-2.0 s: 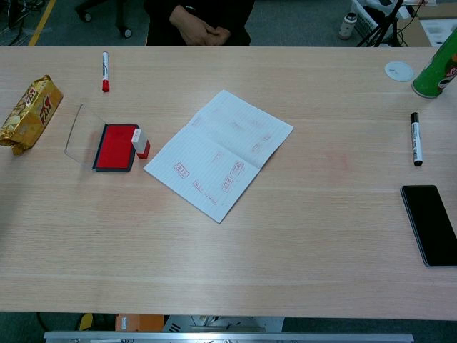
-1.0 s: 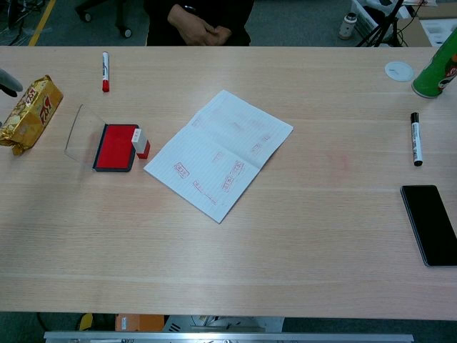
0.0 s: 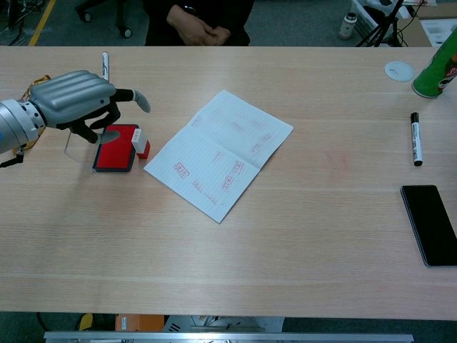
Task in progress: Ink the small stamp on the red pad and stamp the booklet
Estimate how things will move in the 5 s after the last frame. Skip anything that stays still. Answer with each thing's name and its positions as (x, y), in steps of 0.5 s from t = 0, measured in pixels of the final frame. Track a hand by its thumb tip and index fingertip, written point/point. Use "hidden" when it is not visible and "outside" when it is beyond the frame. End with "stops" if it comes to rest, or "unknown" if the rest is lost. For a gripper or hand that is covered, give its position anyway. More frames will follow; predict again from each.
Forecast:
grey robot hand: (118, 134)/(149, 111) (135, 138)/(162, 121) (130, 148)/(155, 134) (134, 146)/(157, 133) (136, 142)/(156, 132) (134, 141)/(149, 133) (134, 144)/(145, 137) (134, 145)/(144, 139) (128, 145)/(143, 136) (110, 144)/(137, 126) (92, 147)/(131, 115)

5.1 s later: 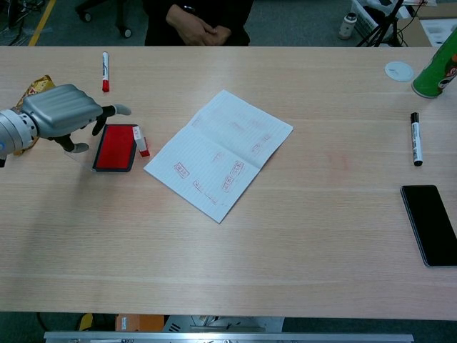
red ink pad with clear lid: (113, 146) (112, 147) (106, 147) (102, 148) stops
grey robot hand: (88, 147)/(130, 112) (80, 147)/(123, 109) (64, 145)/(111, 113) (64, 136)/(110, 102) (101, 134)/(141, 105) (130, 139)/(164, 116) (129, 144)/(152, 131) (121, 140)/(140, 131) (121, 145)/(137, 136) (124, 149)/(138, 140) (126, 150)/(140, 142)

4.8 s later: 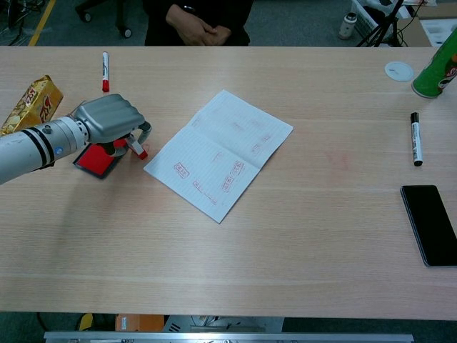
small white and red stamp: (136, 146) (136, 146) (137, 146) (137, 146) (137, 146) (131, 142) (111, 133) (109, 137) (110, 138) (111, 139) (119, 127)
grey robot hand: (126, 150)/(139, 142) (126, 149)/(140, 141) (129, 146)/(141, 142) (131, 145)/(141, 143) (131, 144)/(140, 142) (125, 139)/(134, 138) (105, 129)/(114, 127) (104, 133)/(113, 131) (104, 134)/(114, 133) (105, 135)/(114, 134) (112, 123)/(122, 121)
human hand on the left: (216, 33)/(214, 44) (216, 33)/(214, 44) (216, 33)/(214, 44) (216, 33)/(214, 44) (216, 33)/(214, 44) (216, 32)/(213, 44) (216, 29)/(210, 44) (237, 2)/(239, 21) (239, 1)/(238, 16) stops

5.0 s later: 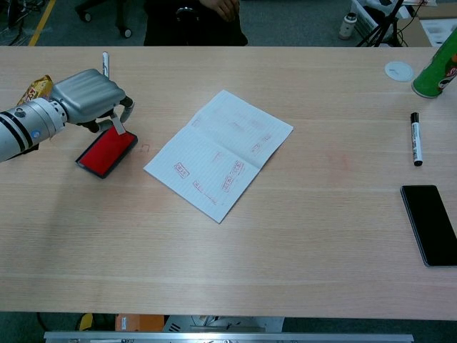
small white and red stamp: (119, 127) (161, 140) (177, 143) (174, 146) (175, 149) (175, 150) (169, 143) (159, 150) (156, 159) stops
grey robot hand: (112, 123)/(122, 121) (153, 136)/(164, 135) (169, 139)/(180, 138) (167, 142)/(177, 140) (168, 146)/(178, 145) (169, 146)/(179, 146) (162, 140)/(172, 139) (152, 147)/(162, 145) (149, 156)/(159, 155) stops

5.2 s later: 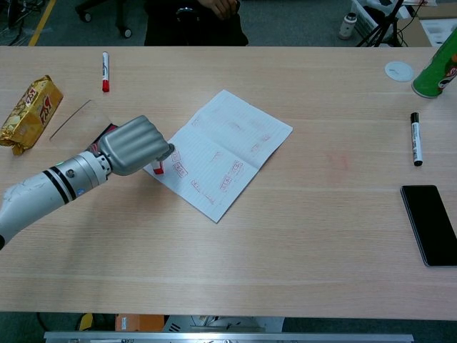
small white and red stamp: (157, 161) (159, 144) (168, 168) (168, 175) (168, 177) (169, 177) (171, 176) (170, 176) (150, 165) (130, 177) (126, 181)
grey robot hand: (150, 159)/(160, 159) (152, 140)/(162, 139) (161, 164)/(172, 164) (162, 171)/(172, 171) (162, 174)/(173, 174) (164, 174)/(174, 174) (166, 174)/(176, 174) (164, 172)/(175, 172) (143, 162)/(154, 161) (122, 173)/(132, 171) (119, 177)/(129, 176)

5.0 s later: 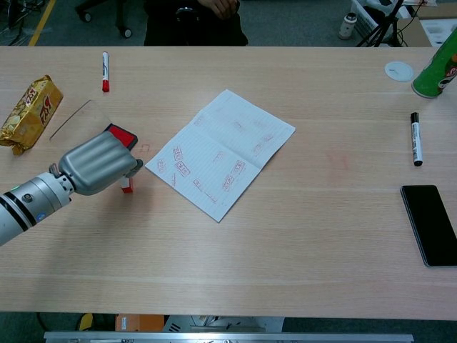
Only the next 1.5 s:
grey robot hand: (119, 177)/(129, 176) (120, 181)/(134, 174) (110, 166)/(132, 152) (64, 130)/(82, 108)

